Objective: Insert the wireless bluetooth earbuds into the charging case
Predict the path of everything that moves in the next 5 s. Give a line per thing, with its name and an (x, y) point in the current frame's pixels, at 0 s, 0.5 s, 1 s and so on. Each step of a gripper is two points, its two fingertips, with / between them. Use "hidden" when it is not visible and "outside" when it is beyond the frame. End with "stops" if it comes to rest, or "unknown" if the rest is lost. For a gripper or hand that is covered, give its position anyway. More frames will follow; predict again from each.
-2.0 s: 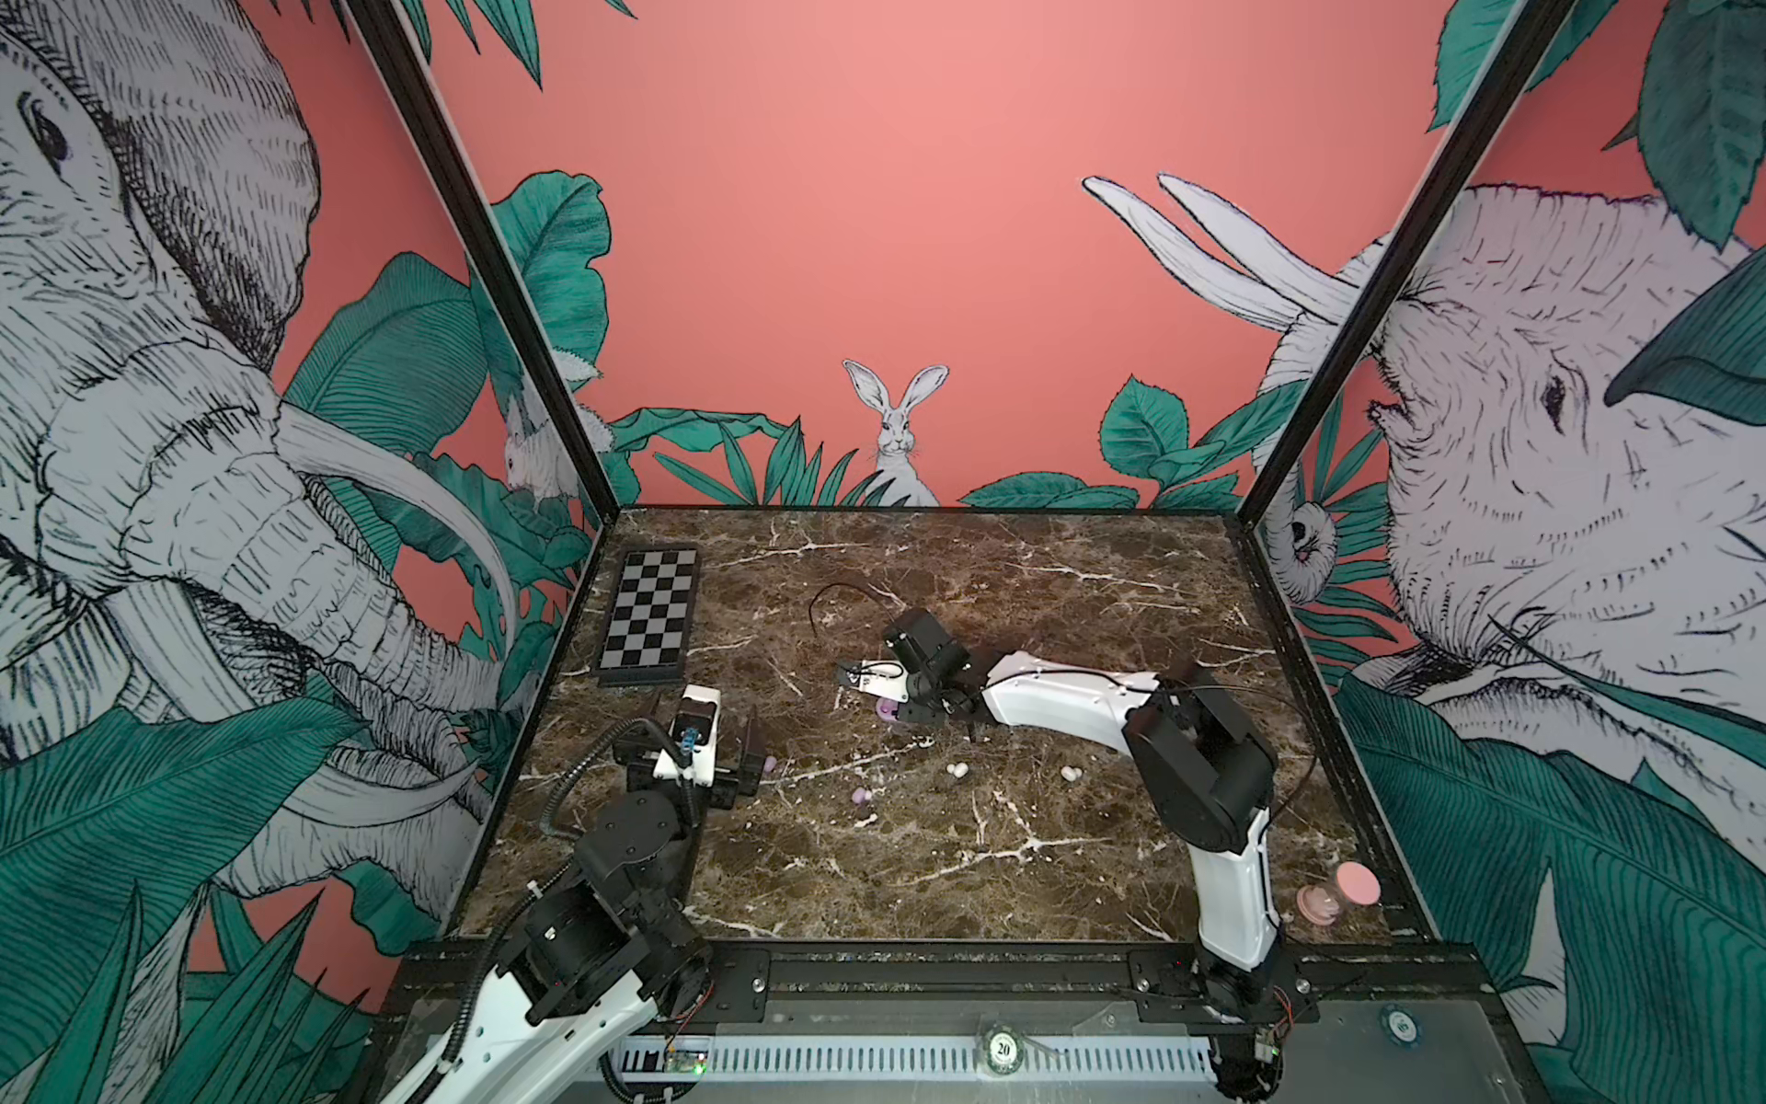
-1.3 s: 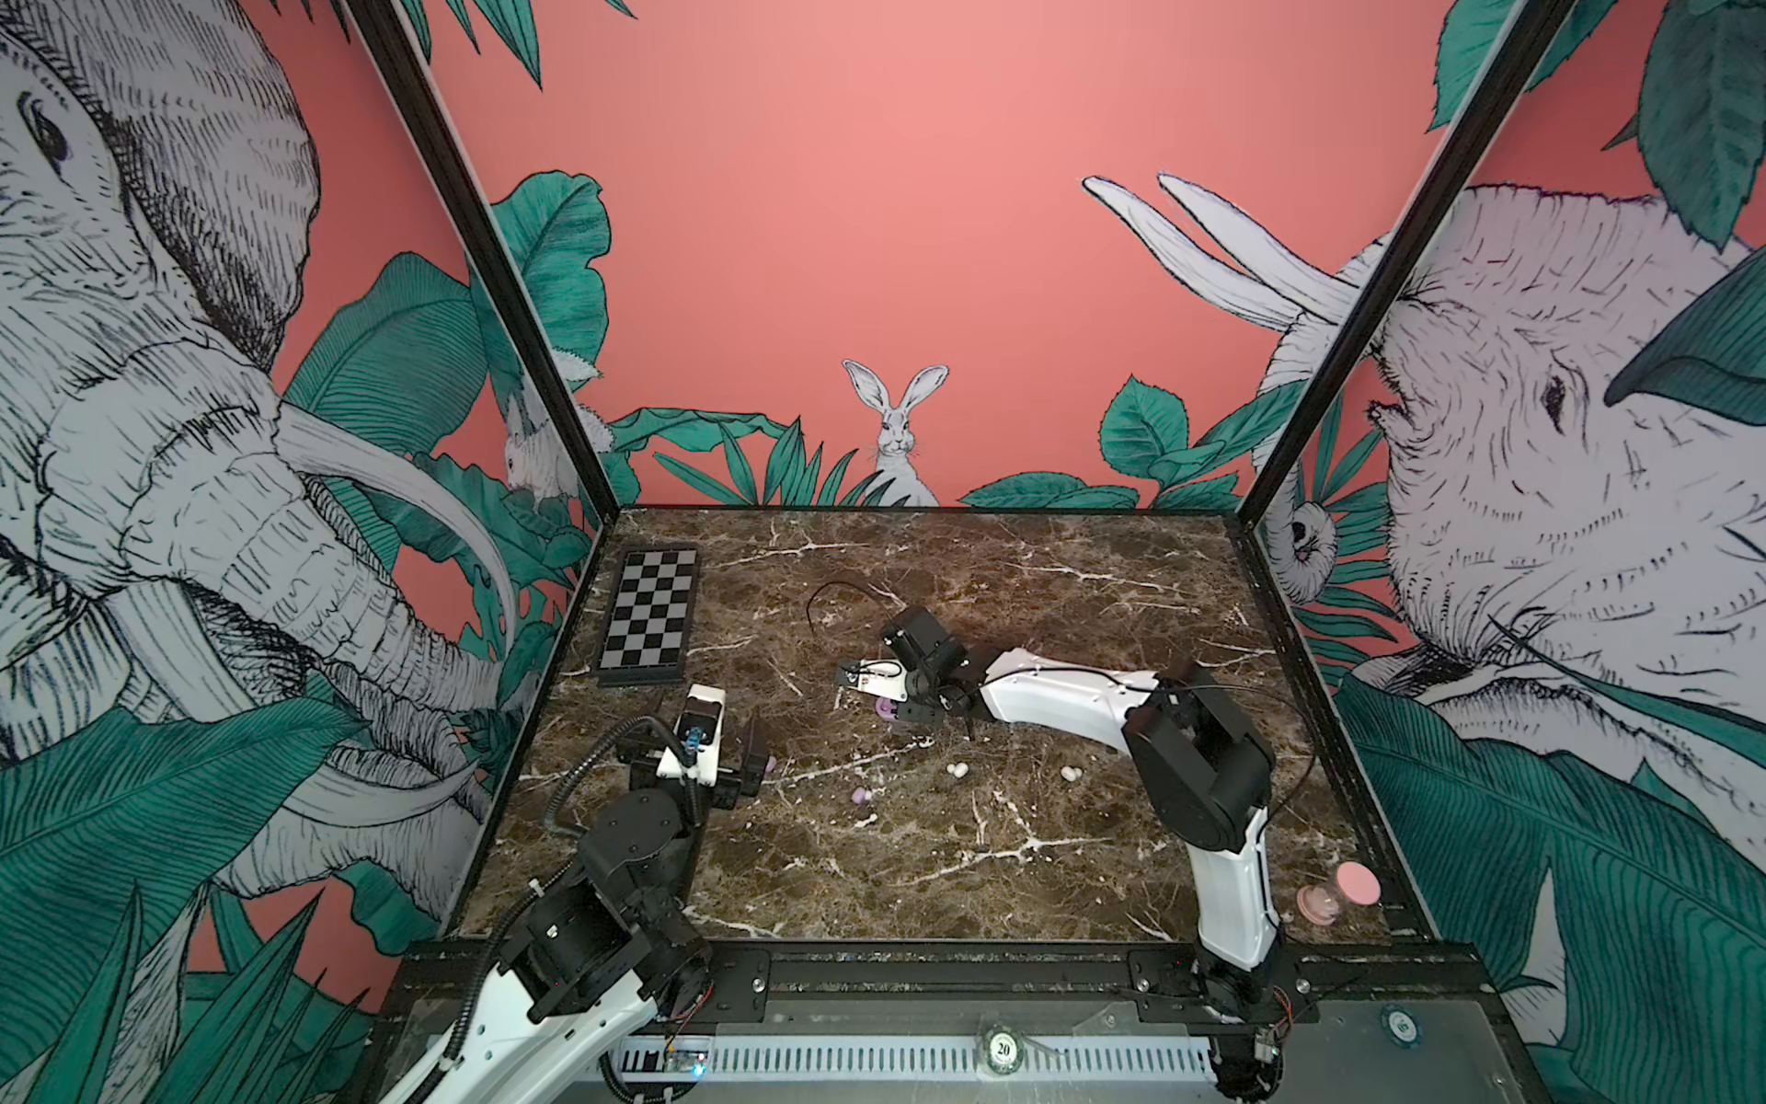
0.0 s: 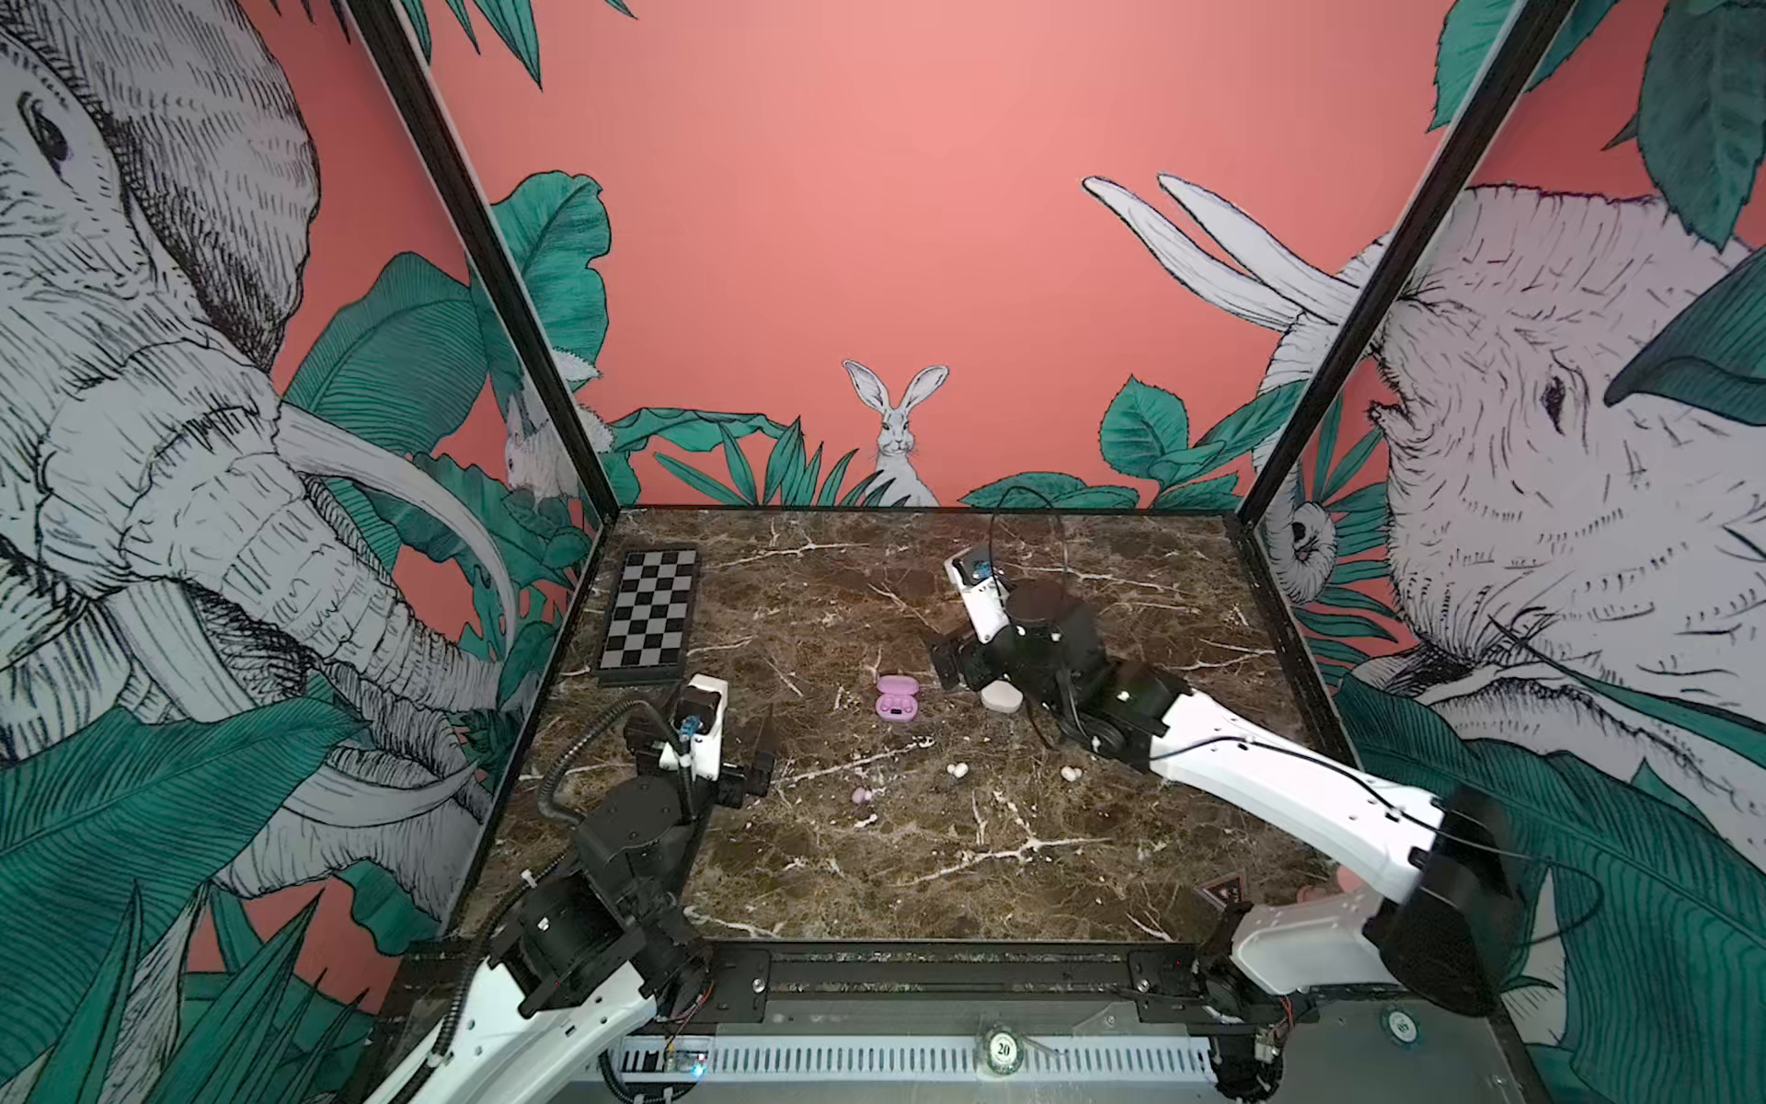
robot's left gripper: (687, 682)/(771, 705) (701, 688)/(784, 694) (707, 727)/(785, 724) (662, 741)/(741, 722) (637, 753)/(716, 725) (643, 756)/(722, 729) (649, 754)/(727, 729) (674, 751)/(752, 733) (705, 756)/(780, 747) stops
robot's right gripper: (917, 632)/(982, 593) (952, 684)/(1016, 660) (953, 728)/(1012, 720) (880, 771)/(928, 774) (835, 779)/(872, 787) (830, 786)/(857, 793) (835, 790)/(856, 794) (846, 789)/(863, 791) stops

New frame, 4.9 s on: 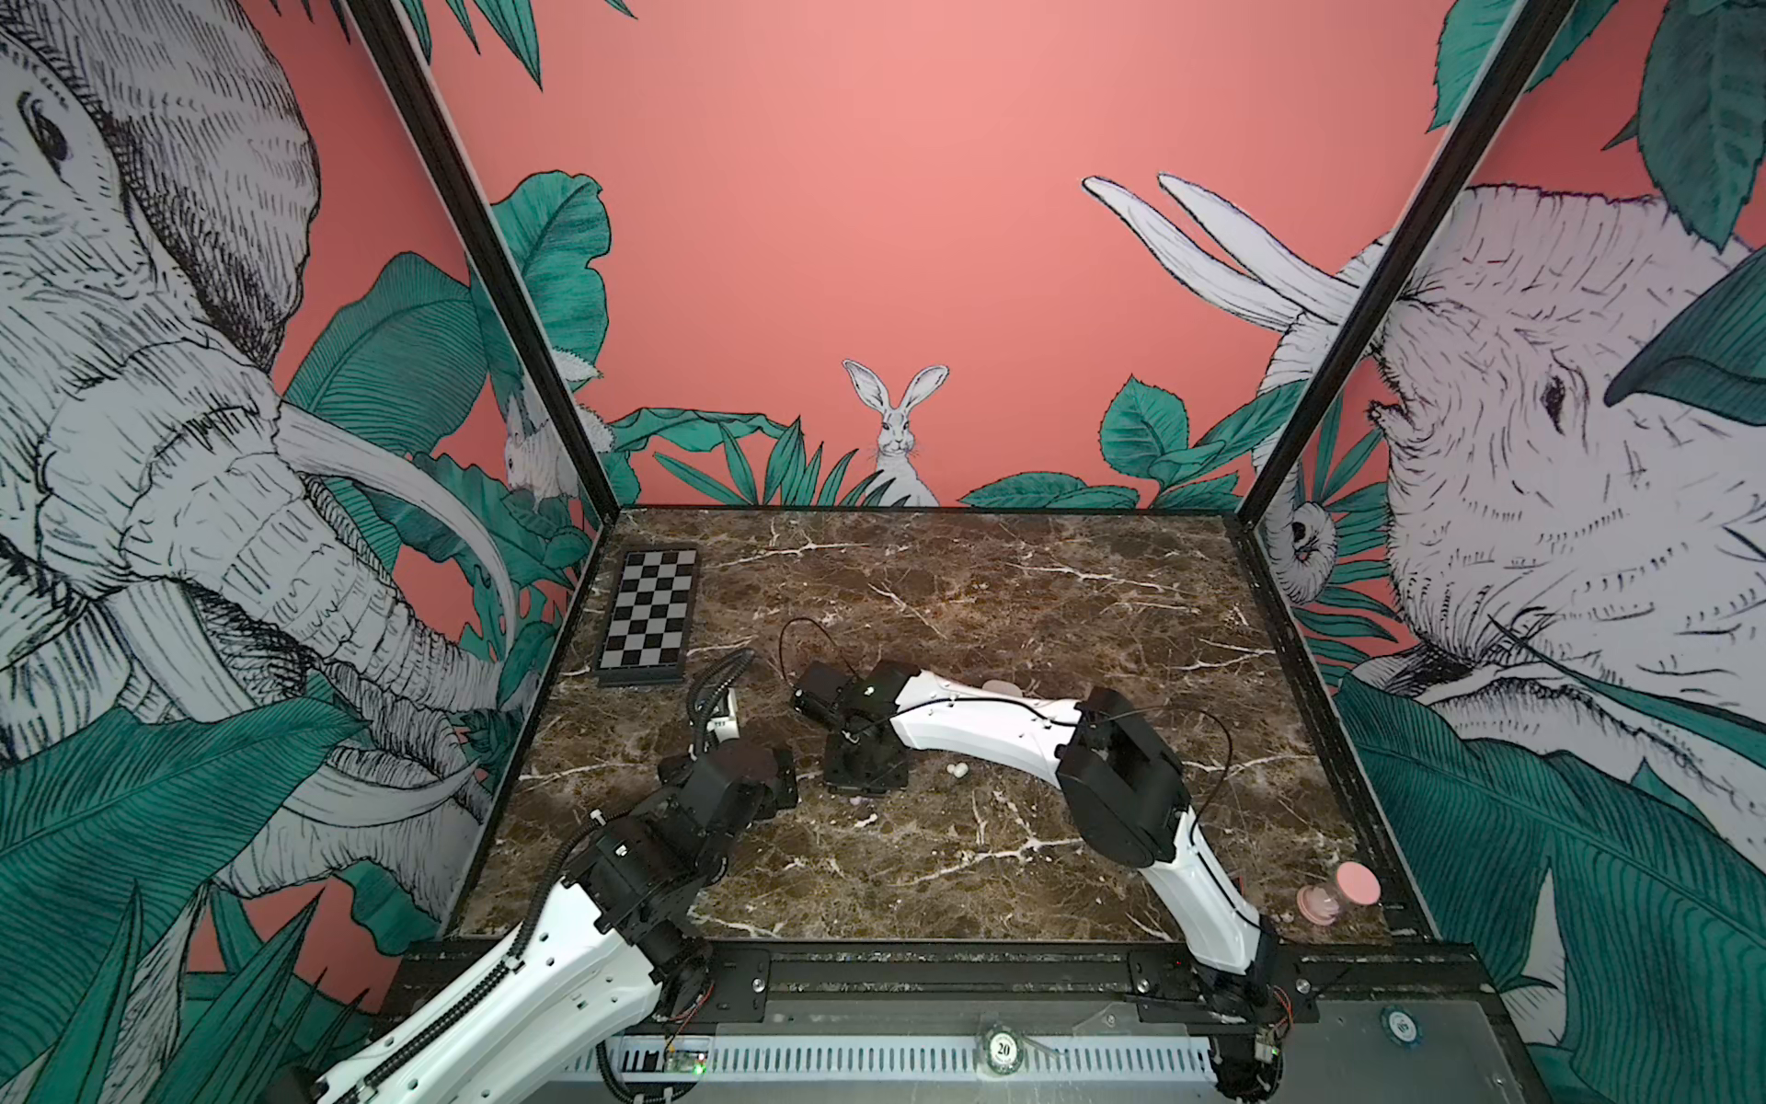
robot's right gripper: (851, 794)/(861, 795) (853, 794)/(863, 794) (848, 795)/(872, 793) (846, 820)/(871, 817) (827, 825)/(852, 821) (829, 822)/(855, 818) (828, 823)/(854, 819) (816, 816)/(841, 815) (820, 793)/(845, 790) (851, 771)/(873, 768) (864, 793)/(884, 792)

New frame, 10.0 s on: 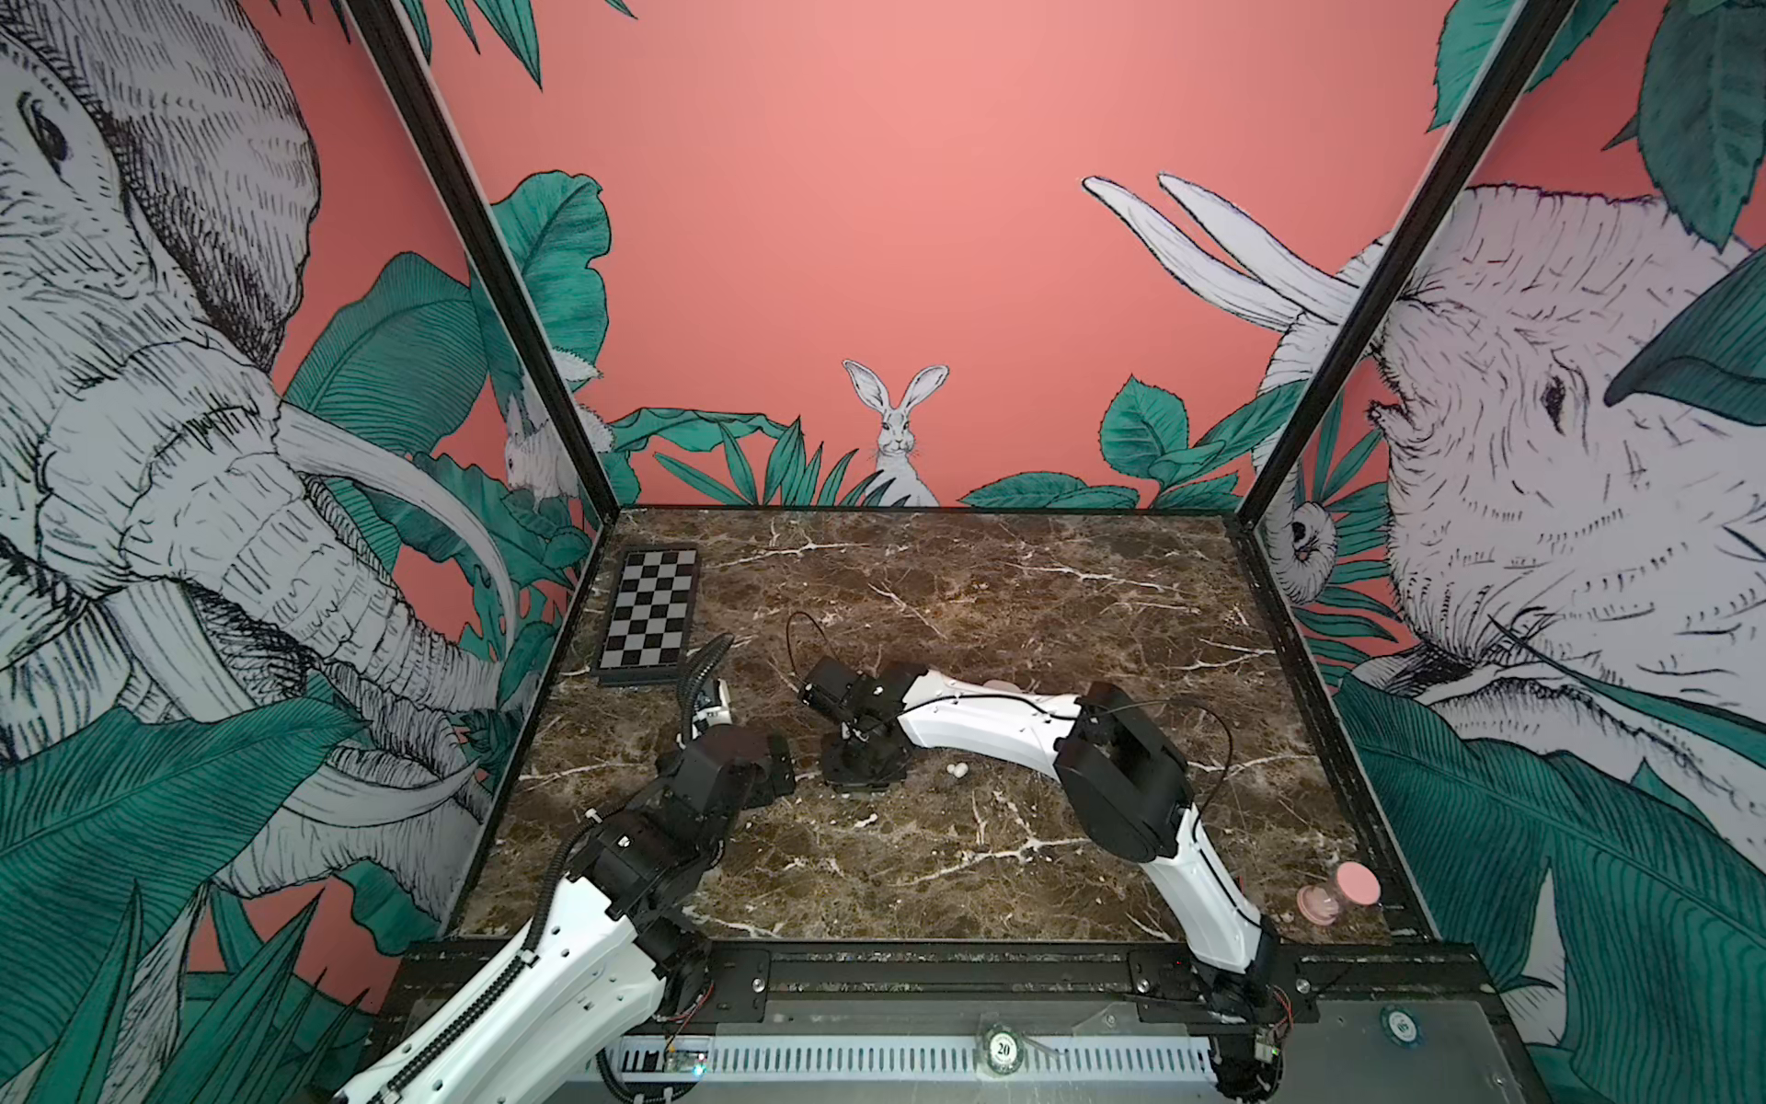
robot's left gripper: (708, 747)/(781, 734) (709, 746)/(781, 733) (709, 745)/(781, 732) (712, 745)/(784, 733) (715, 745)/(787, 733) (717, 745)/(788, 734) (718, 745)/(789, 734) (751, 744)/(820, 743) (785, 755)/(849, 762) stops
robot's right gripper: (840, 788)/(856, 788) (839, 788)/(854, 788) (845, 784)/(859, 782) (851, 776)/(864, 772) (871, 754)/(883, 746) (895, 730)/(906, 720) (896, 701)/(907, 691) stops

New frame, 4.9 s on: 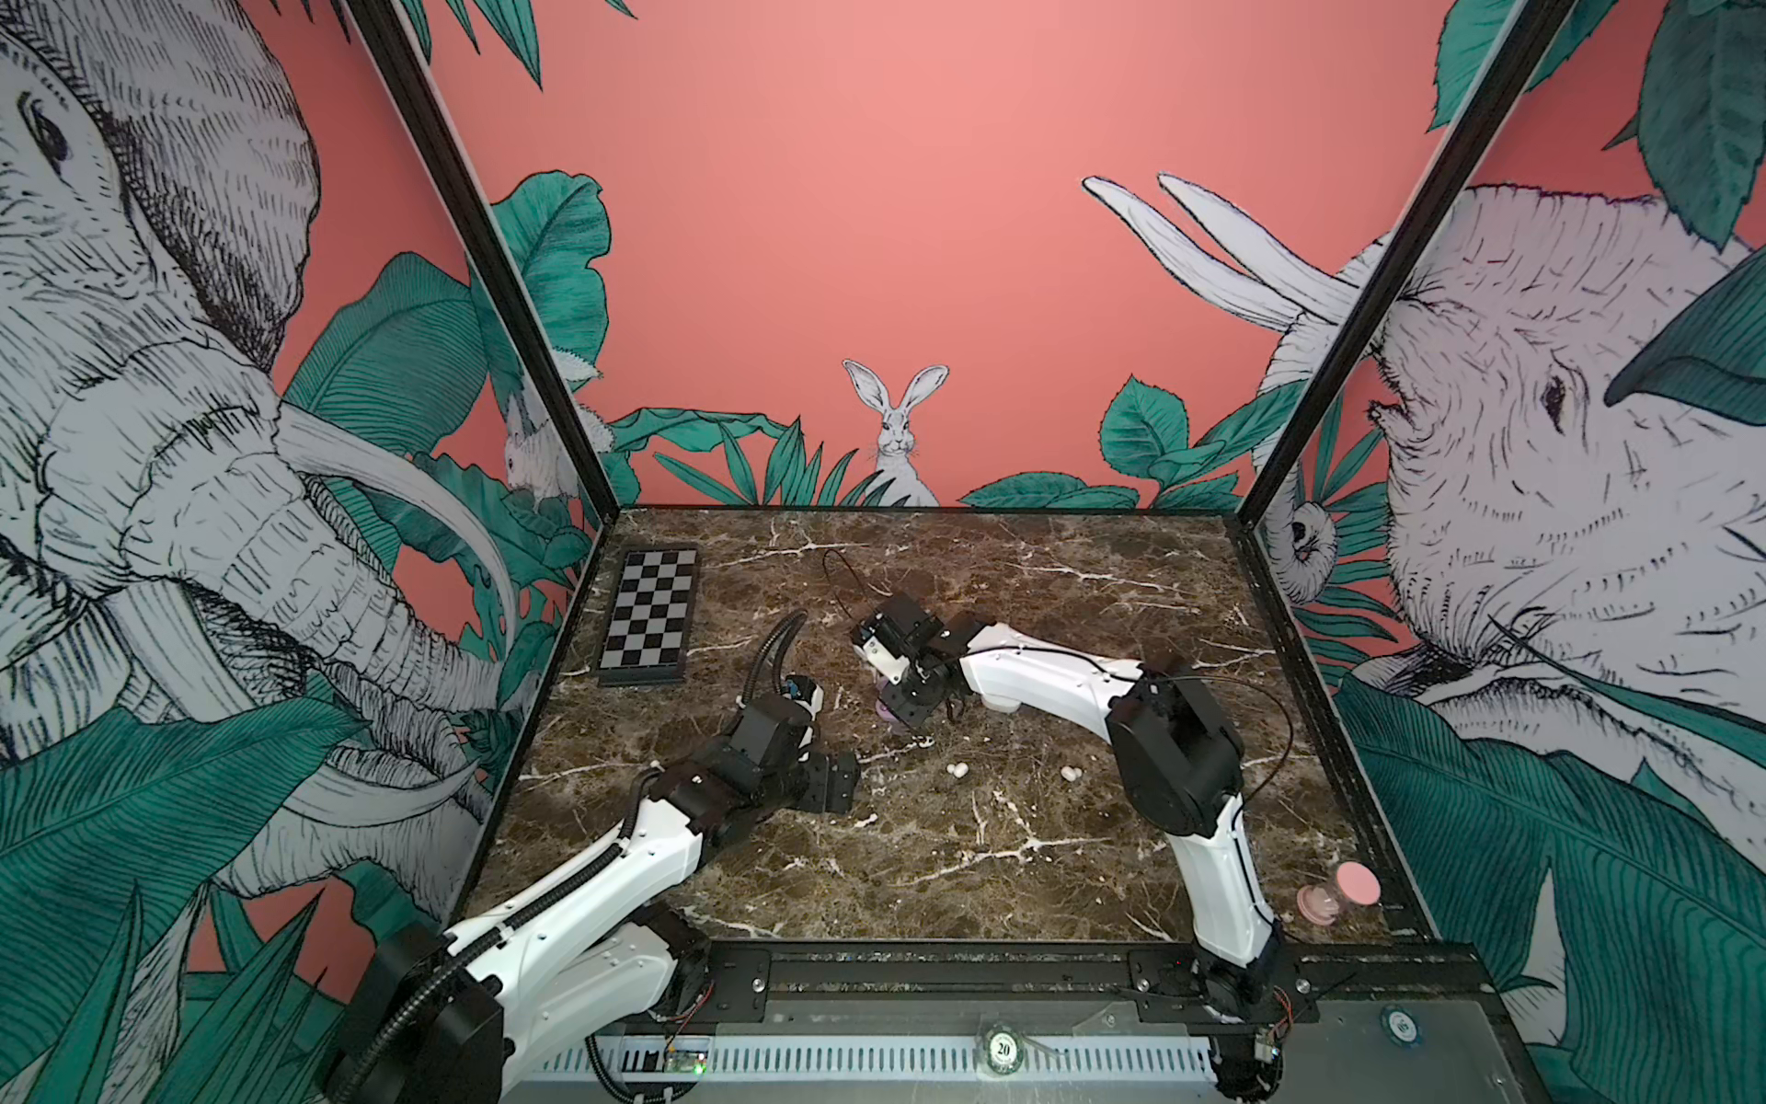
robot's left gripper: (796, 757)/(858, 766) (797, 757)/(860, 767) (799, 755)/(862, 765) (801, 755)/(863, 765) (801, 756)/(863, 766) (802, 756)/(864, 766) (786, 735)/(851, 742) (683, 700)/(759, 683) (612, 699)/(700, 683) (639, 704)/(723, 697) (643, 703)/(728, 697)
robot's right gripper: (899, 706)/(909, 696) (901, 707)/(910, 697) (901, 708)/(910, 698) (902, 707)/(911, 697) (902, 708)/(911, 697) (899, 713)/(913, 699) (880, 716)/(920, 688) (816, 729)/(870, 723) (785, 750)/(828, 750) (759, 764)/(796, 762) (753, 776)/(785, 771)

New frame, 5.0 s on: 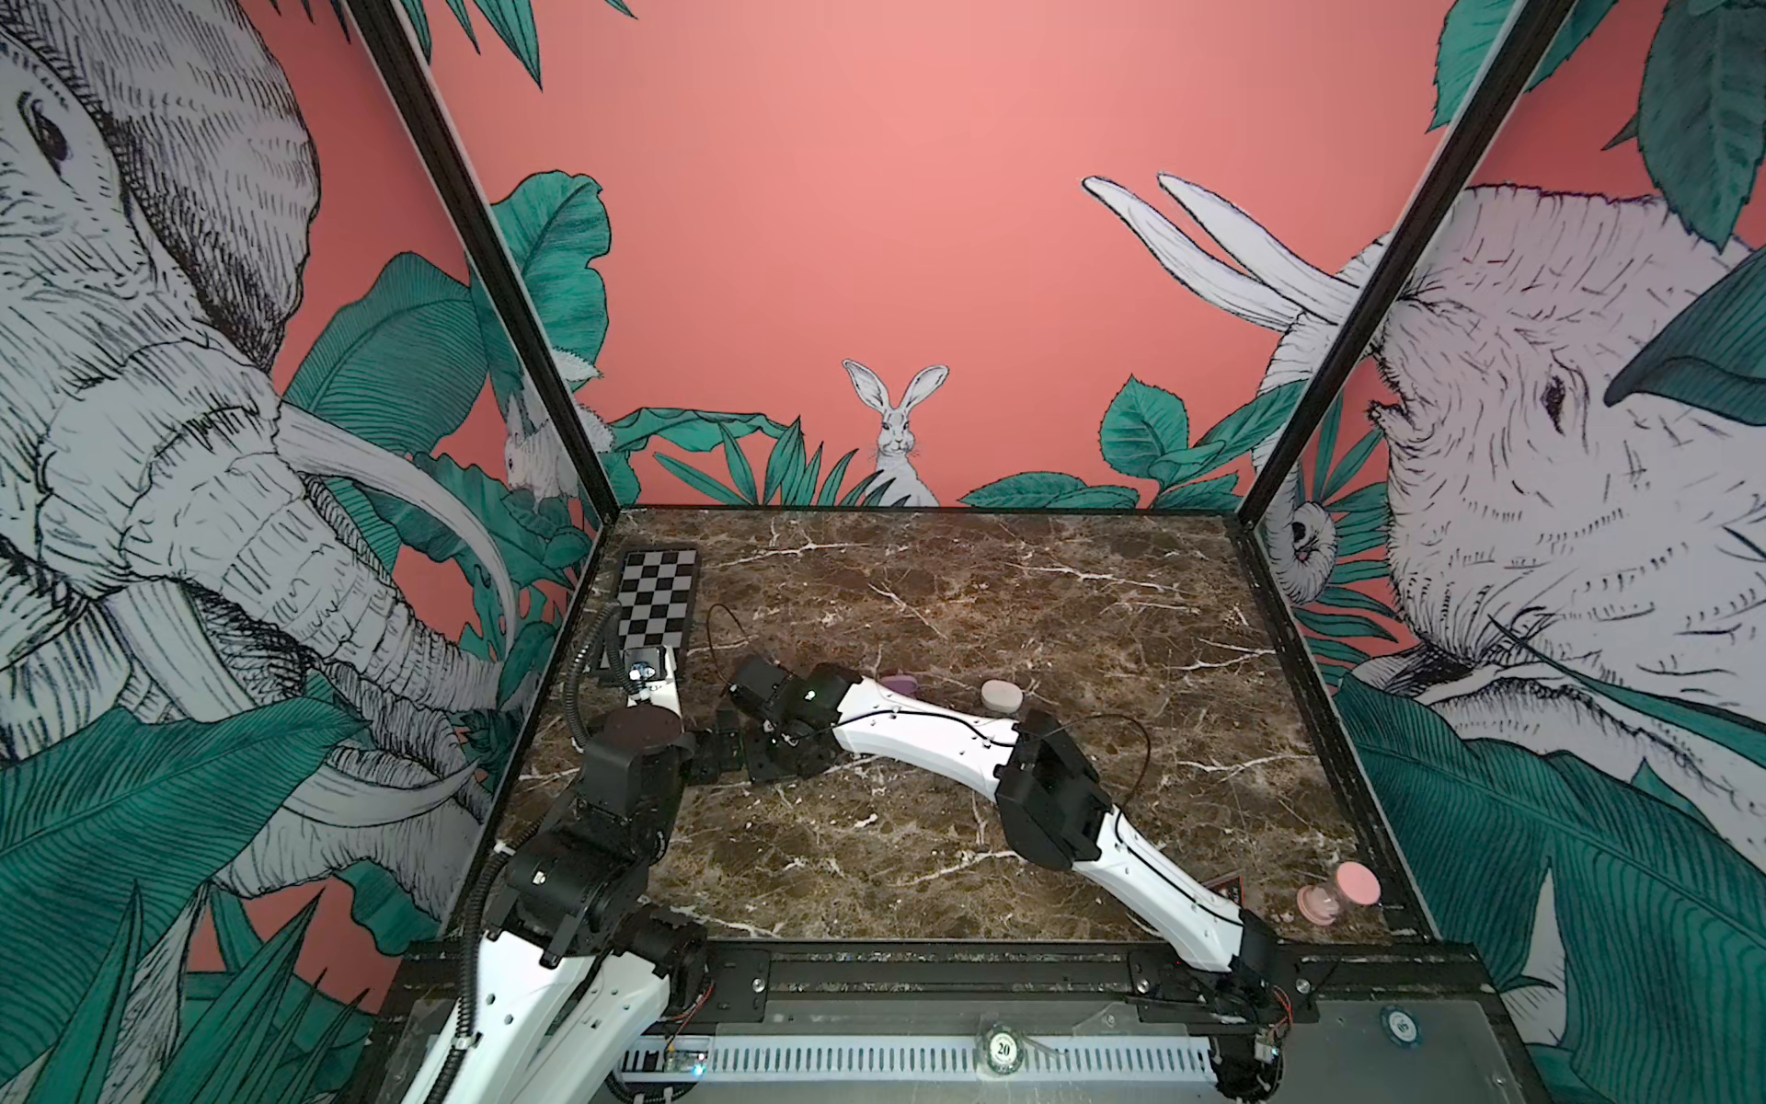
robot's left gripper: (643, 703)/(728, 697) (644, 703)/(728, 697) (646, 702)/(730, 698) (652, 702)/(735, 699) (653, 702)/(736, 699) (653, 702)/(736, 699) (654, 702)/(736, 699) (656, 701)/(738, 699) (716, 710)/(789, 717) (748, 753)/(814, 749) (750, 780)/(816, 775)
robot's right gripper: (753, 776)/(785, 771) (755, 770)/(781, 766) (757, 767)/(781, 763) (758, 764)/(778, 761) (755, 762)/(773, 760) (757, 762)/(772, 760) (790, 760)/(805, 757) (864, 775)/(878, 770) (863, 781)/(879, 773) (864, 777)/(892, 763) (834, 806)/(865, 802)

